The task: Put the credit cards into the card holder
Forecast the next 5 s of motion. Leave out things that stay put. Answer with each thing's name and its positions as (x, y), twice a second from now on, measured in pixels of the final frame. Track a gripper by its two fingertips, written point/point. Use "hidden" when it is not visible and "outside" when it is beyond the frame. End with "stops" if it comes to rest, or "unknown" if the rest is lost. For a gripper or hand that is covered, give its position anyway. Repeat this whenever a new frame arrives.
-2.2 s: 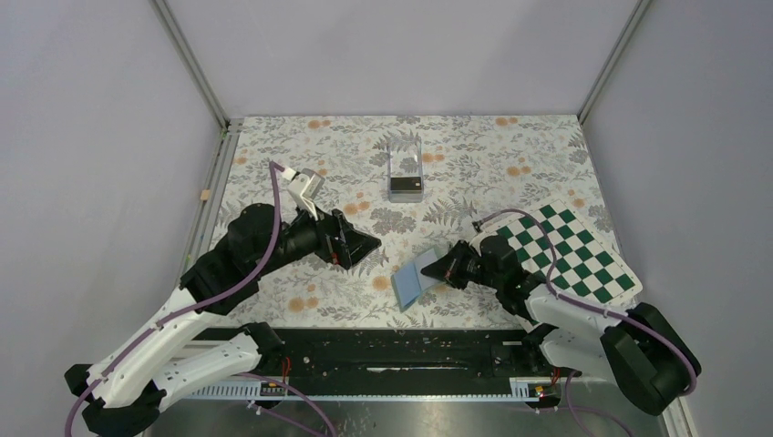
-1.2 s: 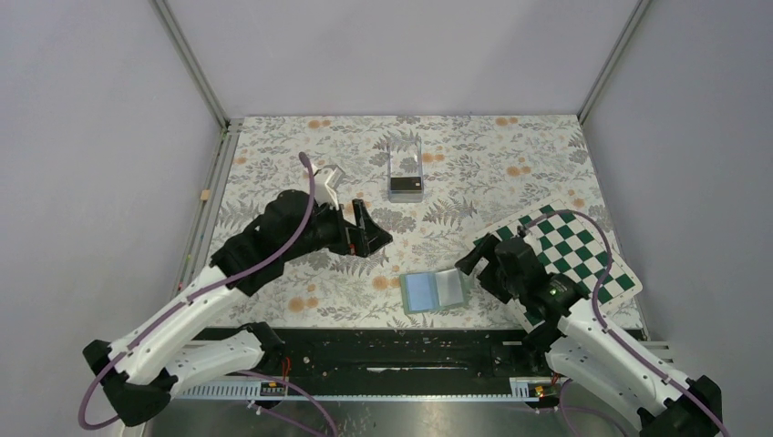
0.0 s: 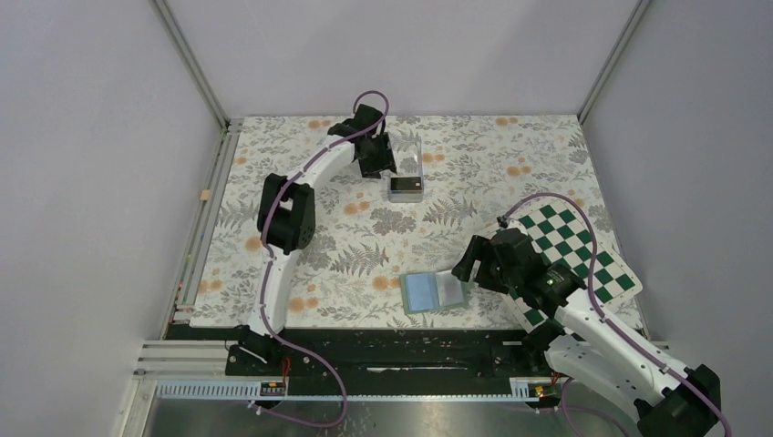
clear plastic card box: (406, 170) (406, 170) (406, 170) (406, 170) (406, 170) (407, 170) (406, 175) (405, 188) (394, 207) stops
black credit card: (406, 183) (406, 183) (406, 183) (406, 183) (406, 183) (407, 183) (408, 188) (410, 201) (406, 219) stops
robot's left gripper: (380, 175)/(393, 171) (383, 170)/(390, 168) (382, 174)/(392, 170) (367, 177)/(384, 172) (356, 178)/(375, 176) (358, 209)/(375, 208) (357, 210)/(374, 209) (356, 215)/(374, 213) (355, 218)/(373, 217) (355, 221)/(373, 220) (352, 229)/(370, 228)
robot's right gripper: (453, 271)/(478, 278) (449, 267)/(471, 272) (445, 265)/(467, 268) (427, 233)/(450, 237) (413, 181)/(431, 187) (420, 189)/(427, 191) (426, 193)/(427, 193) (430, 204)/(431, 204) (422, 218)/(423, 218) (409, 214)/(433, 212) (405, 221)/(427, 225)

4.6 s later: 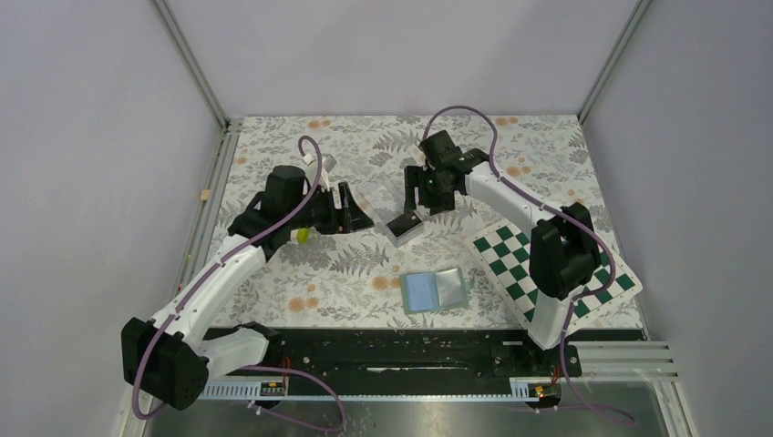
clear plastic card box: (391, 212) (389, 215) (379, 229) stops
robot's left gripper: (354, 223)/(372, 222) (352, 230)/(370, 229) (351, 230)/(369, 229) (357, 237)/(374, 231) (375, 233)/(385, 228) (387, 229)/(392, 226) (387, 227)/(391, 225) (392, 227)/(395, 226) stops
robot's right gripper: (406, 212)/(430, 213) (409, 227)/(424, 230) (415, 227)/(417, 227) (412, 222)/(419, 222) (409, 229)/(419, 230) stops

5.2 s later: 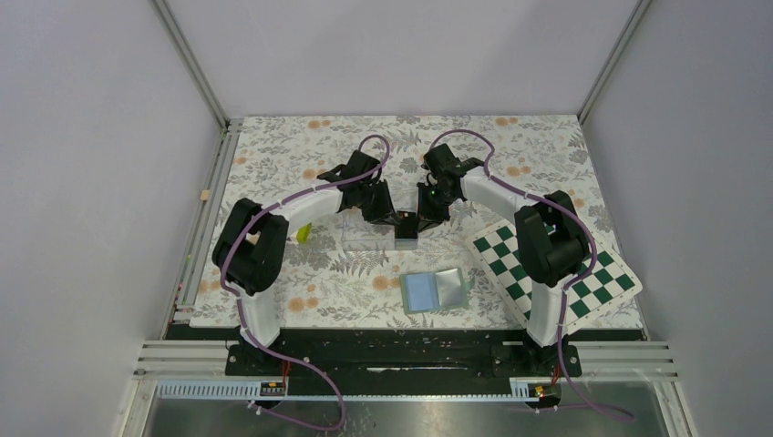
black credit card: (406, 225) (409, 222) (406, 221) (397, 209) (396, 226) (402, 243) (403, 245) (401, 248) (403, 245) (404, 246) (423, 258)
robot's left gripper: (398, 223)/(399, 222) (408, 218)/(410, 217) (402, 225)/(403, 225) (399, 213)/(399, 213) (387, 236)/(387, 236) (399, 246)/(399, 245) (398, 246)/(399, 246) (395, 250)/(395, 250) (398, 246)/(398, 246) (400, 247)/(400, 246) (387, 261)/(397, 251)
robot's right gripper: (416, 230)/(417, 230) (415, 230)/(416, 230) (414, 230)/(417, 230) (407, 207)/(429, 210) (429, 248)/(445, 248) (415, 244)/(418, 248) (416, 241)/(418, 245) (417, 240)/(419, 244) (410, 244)/(411, 246) (407, 247)/(407, 247) (419, 260)/(419, 260)

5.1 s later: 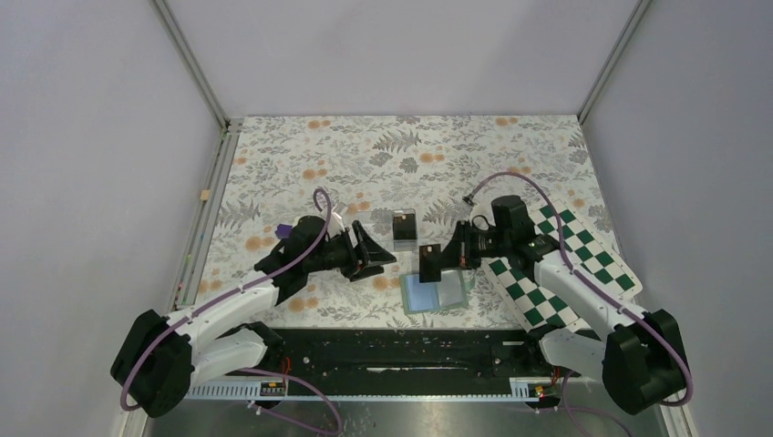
black credit card: (430, 263) (443, 277) (440, 276) (437, 285) (434, 285) (439, 292) (436, 295) (433, 299) (426, 300) (421, 295) (418, 291)
robot's left gripper: (384, 268)/(395, 258) (385, 287)/(391, 282) (398, 289)/(401, 287) (400, 288)/(402, 287) (401, 289)/(402, 288) (403, 290)/(403, 290) (403, 290)/(404, 290) (405, 290)/(405, 290) (405, 290)/(405, 290) (397, 293)/(398, 293) (397, 293)/(398, 293)
robot's right gripper: (432, 265)/(432, 265) (446, 280)/(446, 280) (441, 277)/(441, 277) (440, 286)/(440, 286) (436, 286)/(436, 286) (440, 294)/(440, 294) (438, 298)/(438, 298) (437, 301)/(437, 301) (428, 304)/(428, 304) (423, 296)/(423, 296) (420, 292)/(422, 294)

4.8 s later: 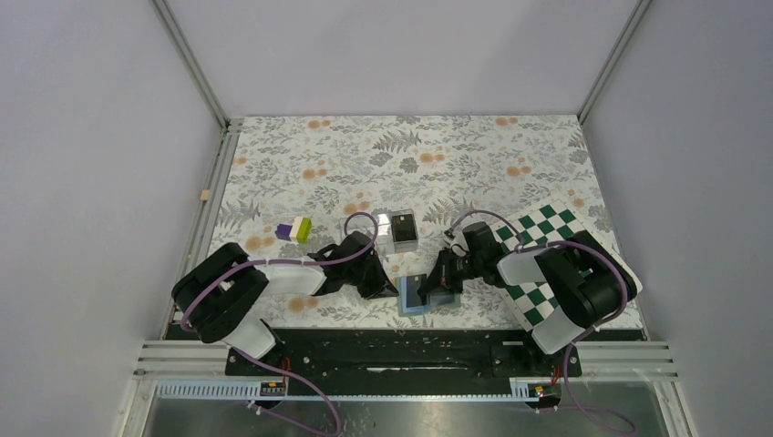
black credit card: (417, 290) (420, 294) (420, 295) (418, 298) (416, 298) (416, 298) (417, 298) (418, 298) (419, 298) (423, 298) (434, 298)
robot's left gripper: (397, 293)/(398, 293) (398, 293)/(398, 293) (400, 294)/(401, 293) (400, 294)/(400, 294) (399, 296)/(399, 296) (392, 290)/(403, 286) (404, 296)/(412, 292) (409, 298)/(412, 296) (409, 294)/(417, 291) (415, 293)/(419, 292) (426, 295)/(434, 292)
robot's right gripper: (419, 292)/(419, 292) (422, 287)/(433, 291) (429, 294)/(431, 295) (426, 299)/(430, 300) (419, 294)/(426, 295) (424, 293)/(436, 294) (428, 297)/(432, 298) (429, 299)/(431, 299) (429, 299)/(431, 299) (429, 298)/(434, 299) (437, 281)/(453, 282)

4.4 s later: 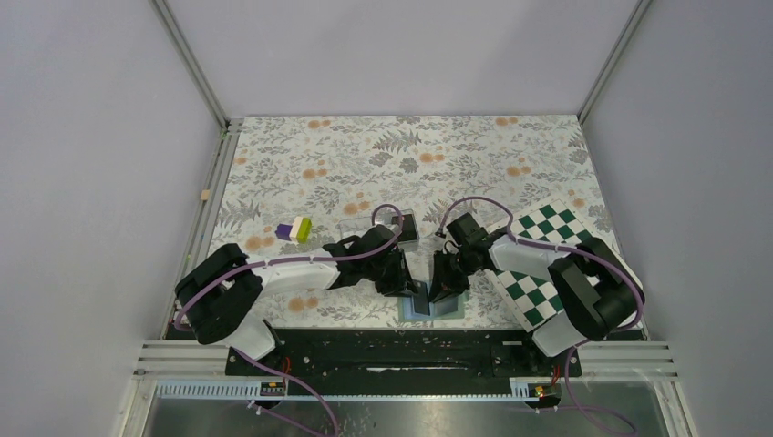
black credit card: (422, 298) (432, 298) (443, 298) stops
robot's left gripper: (413, 294)/(418, 292) (422, 295)/(430, 292) (449, 299)/(461, 297) (450, 285)/(464, 283) (395, 233)/(405, 225) (390, 223)/(396, 219) (392, 228)/(396, 225) stops
robot's right gripper: (429, 299)/(432, 300) (434, 282)/(449, 283) (449, 275)/(465, 277) (450, 274)/(467, 277) (432, 242)/(449, 244) (415, 225)/(427, 228) (415, 229)/(420, 231) stops

